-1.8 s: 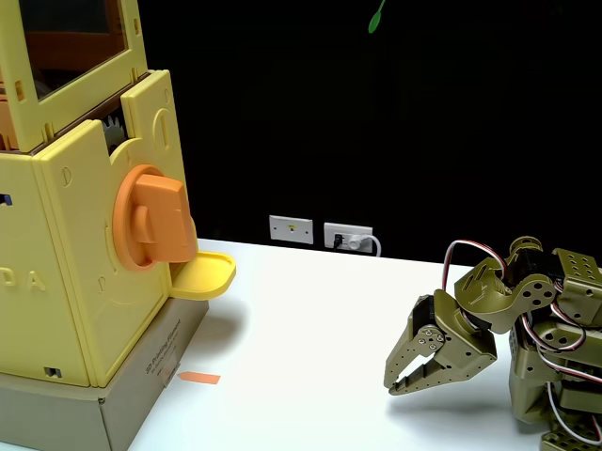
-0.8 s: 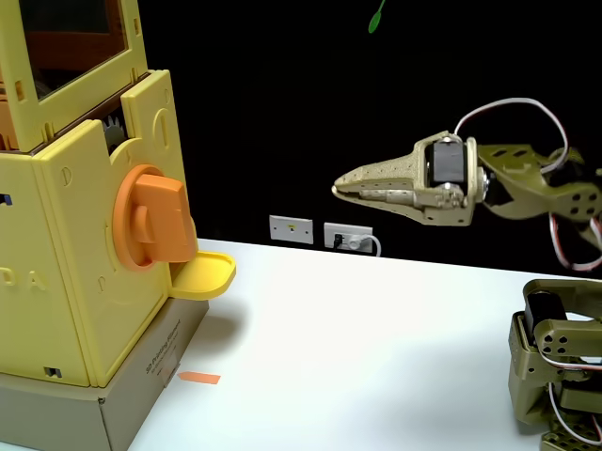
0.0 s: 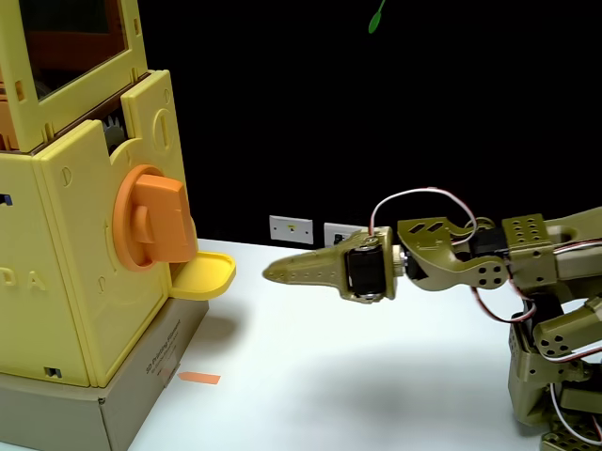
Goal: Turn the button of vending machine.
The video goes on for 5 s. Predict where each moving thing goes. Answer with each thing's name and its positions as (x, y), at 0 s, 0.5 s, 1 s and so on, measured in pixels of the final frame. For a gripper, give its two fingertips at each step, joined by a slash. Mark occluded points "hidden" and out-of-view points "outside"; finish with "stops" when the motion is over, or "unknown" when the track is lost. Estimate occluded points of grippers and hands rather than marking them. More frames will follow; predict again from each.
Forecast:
gripper: (269, 265)/(267, 266) (241, 240)/(227, 254) (209, 202)/(188, 214) (193, 209)/(168, 221) (174, 205)/(157, 217) (165, 219)/(161, 223) (164, 223)/(160, 224) (164, 225)/(164, 214) (170, 214)/(174, 209) (171, 214)/(177, 209) (196, 222)/(207, 201)

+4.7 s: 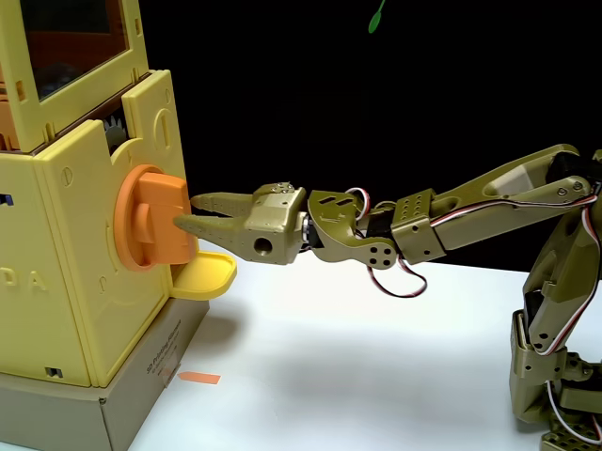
gripper: (173, 211)/(184, 200) (225, 227)/(233, 176) (238, 239)/(212, 227) (210, 201)/(185, 209) (184, 203)/(162, 215) (166, 214)/(155, 222) (168, 213)/(164, 216) (169, 216)/(167, 210) (169, 221)/(173, 215) stops

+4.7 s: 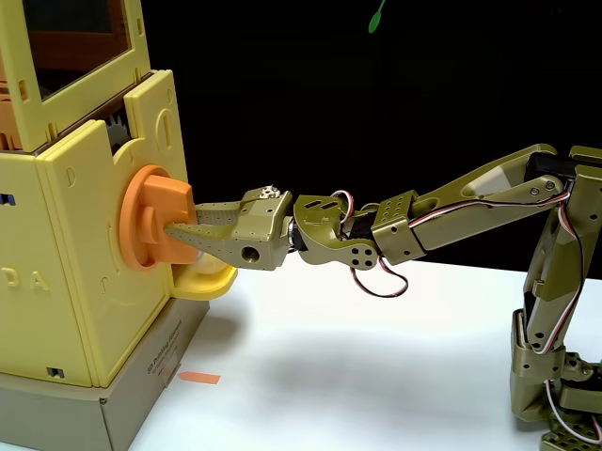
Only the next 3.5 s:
gripper: (167, 221)/(171, 216) (165, 223)/(171, 217) (174, 225)/(188, 212) (265, 209)/(268, 157) (311, 289)/(307, 269) (338, 338)/(337, 336) (390, 391)/(389, 390) (389, 393)/(388, 393)

